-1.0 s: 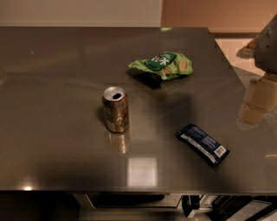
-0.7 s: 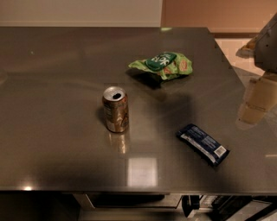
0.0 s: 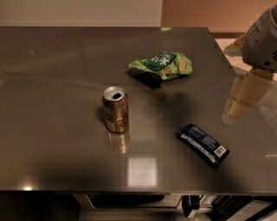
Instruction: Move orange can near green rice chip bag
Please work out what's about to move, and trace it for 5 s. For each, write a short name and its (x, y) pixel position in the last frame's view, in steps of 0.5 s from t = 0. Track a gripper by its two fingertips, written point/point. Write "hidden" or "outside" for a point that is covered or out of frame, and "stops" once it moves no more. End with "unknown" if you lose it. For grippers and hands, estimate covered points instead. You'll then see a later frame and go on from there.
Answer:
orange soda can: (116, 109) (116, 109) (116, 109) (116, 109) (116, 109) (116, 108) (116, 104) (128, 99) (147, 91) (165, 86) (173, 82)
robot gripper: (228, 120)/(225, 52) (192, 118)/(188, 56) (156, 117)/(152, 60) (141, 118)/(138, 63) (126, 120)/(124, 66) (119, 115)/(118, 75) (117, 106)/(116, 84) (128, 101)/(127, 79) (146, 90)/(146, 72) (163, 84)/(164, 67) (171, 80)/(173, 65)

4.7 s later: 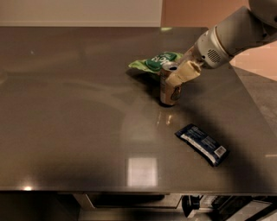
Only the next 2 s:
orange soda can: (171, 84) (174, 81) (178, 79) stops
robot gripper: (169, 82)/(171, 66) (172, 80)/(175, 64) (176, 77)/(179, 63) (175, 78)/(183, 59) (173, 87)/(194, 49)

